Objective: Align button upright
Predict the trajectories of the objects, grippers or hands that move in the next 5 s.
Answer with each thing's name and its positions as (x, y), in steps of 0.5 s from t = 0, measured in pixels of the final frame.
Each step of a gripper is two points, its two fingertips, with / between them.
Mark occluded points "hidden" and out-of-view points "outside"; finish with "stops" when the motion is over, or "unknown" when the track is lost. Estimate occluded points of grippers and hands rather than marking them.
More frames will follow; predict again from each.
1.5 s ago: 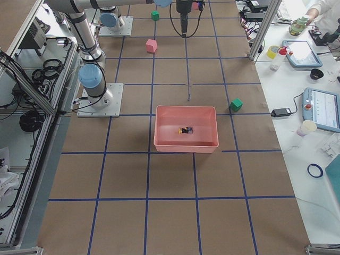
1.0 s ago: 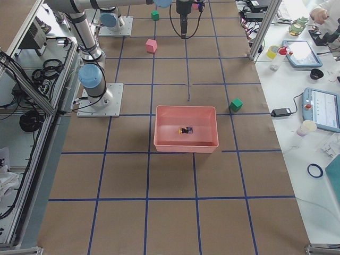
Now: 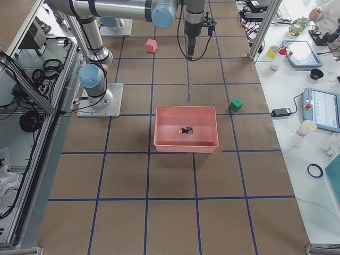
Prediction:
robot's right gripper: (191, 49)/(190, 61) (194, 79)/(193, 92) (190, 112)/(190, 126) (187, 121)/(186, 135) (187, 123)/(187, 137) (187, 124)/(186, 137) (187, 123)/(187, 137) (188, 122)/(188, 136) (186, 122)/(187, 135) (185, 122)/(185, 136) (185, 126)/(185, 133)

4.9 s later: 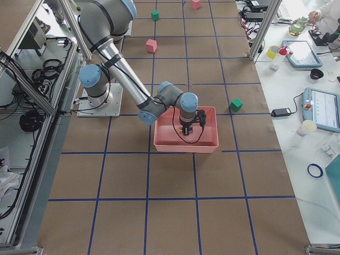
yellow-capped black push button: (186, 130) (192, 117) (198, 103) (201, 89) (200, 73) (198, 57) (195, 50) (192, 51) (190, 53) stops
robot's right gripper: (185, 125)/(185, 134) (185, 126)/(186, 131) (192, 113)/(192, 118) (202, 86)/(203, 91) (202, 59)/(202, 63) (198, 51)/(198, 54) (193, 50)/(193, 53) (190, 51)/(191, 54) (188, 53)/(189, 56) (188, 50)/(189, 57) (190, 44)/(192, 53)

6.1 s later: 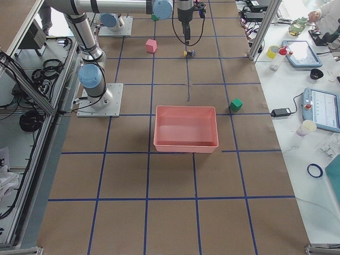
robot's left gripper: outside outside outside/(184, 2) (181, 4)/(182, 10) (181, 23)/(181, 30) (179, 36)/(179, 44) (177, 44)/(177, 53) (179, 48)/(180, 56) (183, 52)/(183, 58) (184, 54)/(184, 59) (186, 53)/(186, 57)

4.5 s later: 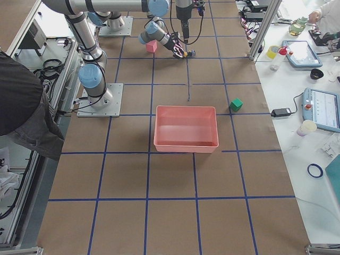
yellow-capped black push button: (190, 54) (191, 50) (192, 47) (193, 44) (190, 47) (188, 50) (188, 53) stops
robot's left gripper: (184, 54)/(184, 59) (186, 53)/(186, 57) (190, 46)/(190, 50) (187, 43)/(189, 45) (185, 46)/(188, 47) (185, 48)/(189, 49) (185, 50)/(189, 51) (186, 46)/(193, 47) (194, 29)/(203, 30) (196, 11)/(204, 11) (191, 0)/(193, 5)

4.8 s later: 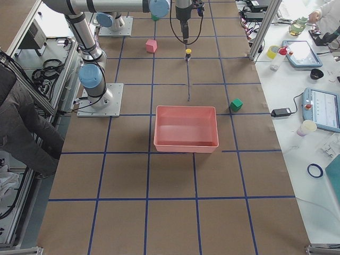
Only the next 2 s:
robot's left gripper: (193, 6)/(199, 7) outside/(186, 2) outside outside outside

